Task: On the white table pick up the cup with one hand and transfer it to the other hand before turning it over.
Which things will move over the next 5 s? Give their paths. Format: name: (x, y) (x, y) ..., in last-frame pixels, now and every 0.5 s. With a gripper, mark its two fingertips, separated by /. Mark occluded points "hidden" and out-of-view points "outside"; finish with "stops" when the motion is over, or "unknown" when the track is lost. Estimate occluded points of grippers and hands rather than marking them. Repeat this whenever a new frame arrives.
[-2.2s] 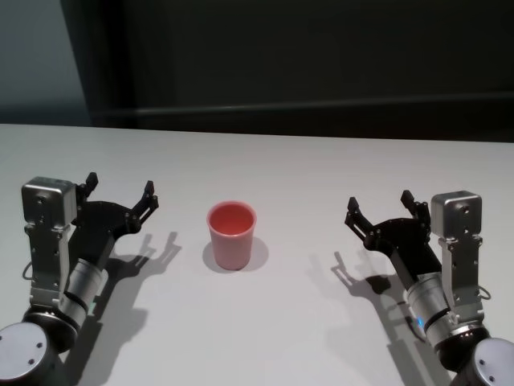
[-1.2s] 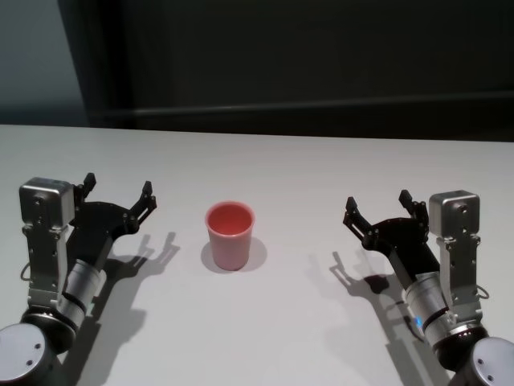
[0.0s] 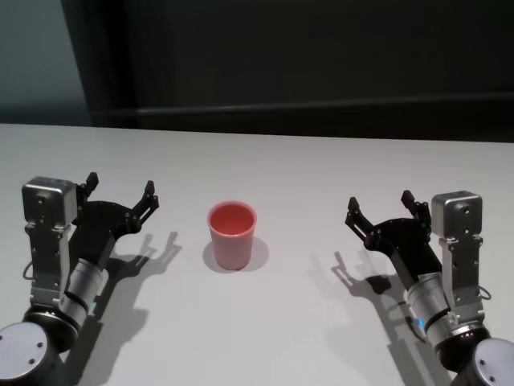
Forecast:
robot's left gripper: (94, 176)/(146, 184) (94, 176)/(146, 184) (94, 176)/(146, 184) (94, 176)/(146, 184) (97, 174)/(149, 185) (102, 166)/(153, 186) (112, 156)/(159, 186) (132, 149)/(171, 190) (159, 155)/(187, 205) (180, 171)/(195, 226) (195, 185)/(199, 241)

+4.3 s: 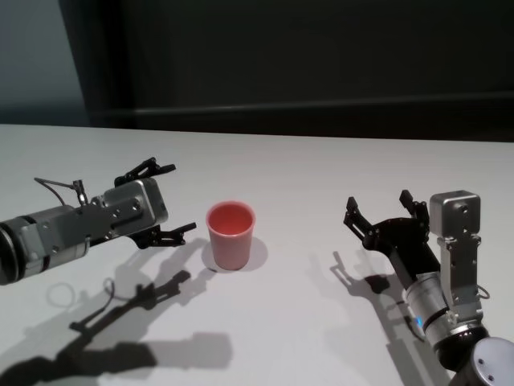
robot's left gripper: (173, 165)/(193, 218) (190, 180)/(198, 235) (201, 191)/(198, 247) (214, 200)/(201, 254) (232, 206)/(213, 257) (238, 208)/(215, 257) (234, 211)/(210, 258) (235, 219)/(210, 265) (235, 231)/(214, 268) (232, 241)/(219, 263) (231, 243)/(226, 252)

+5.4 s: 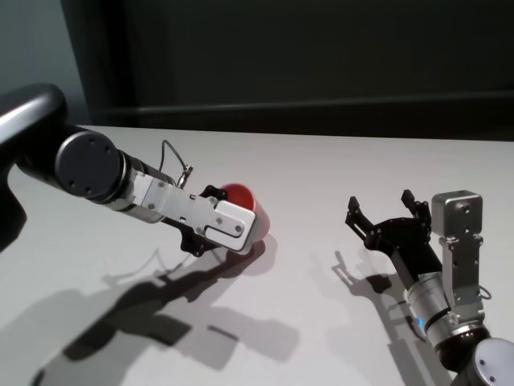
pink plastic cup: (242, 213) (247, 174) (248, 141) (257, 121) (273, 105) (295, 97) (308, 90) (317, 89) (326, 92) (331, 93) (332, 92)
robot's left gripper: (237, 231)/(235, 235) (249, 194)/(249, 198) (255, 159)/(256, 163) (262, 136)/(263, 140) (281, 120)/(283, 124) (303, 110)/(304, 113) (315, 102)/(317, 105) (326, 98)/(328, 101) (337, 102)/(339, 105) stops

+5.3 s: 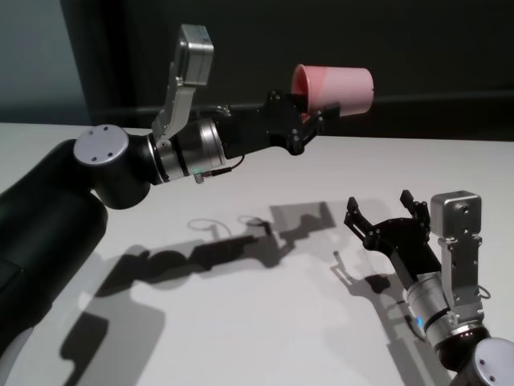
robot's right gripper: (352, 198)/(402, 191) (358, 192)/(408, 185) (376, 168)/(424, 167) (405, 135)/(441, 148) (430, 111)/(443, 135) (438, 97)/(429, 127) (434, 88)/(412, 119) (419, 78)/(394, 109) (398, 70)/(374, 101) (385, 65)/(362, 97) (380, 65)/(357, 97)

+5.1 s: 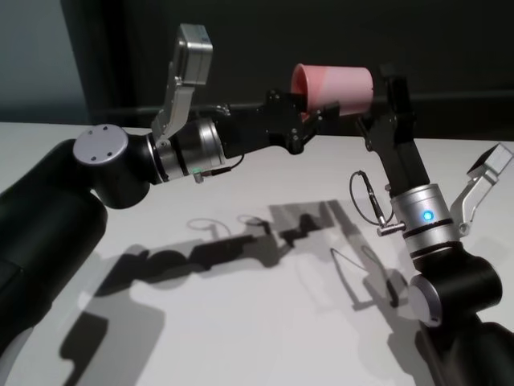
robot's right gripper: (379, 66)/(356, 97) (370, 69)/(347, 100) (366, 69)/(344, 100) (365, 68)/(343, 99) (364, 68)/(341, 99) (362, 68)/(340, 99) (361, 69)/(340, 99) (360, 70)/(342, 96) stops

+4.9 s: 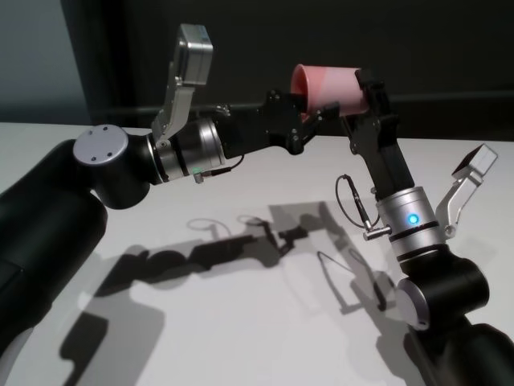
robot's left gripper: (338, 103)/(340, 106) (339, 100)/(343, 109) (337, 93)/(350, 115) (333, 90)/(353, 125) (323, 93)/(345, 133) (299, 99)/(323, 139) (257, 102)/(288, 136) (205, 95)/(244, 119) (171, 101)/(216, 117) (137, 111)/(187, 121) (115, 132)/(167, 138)

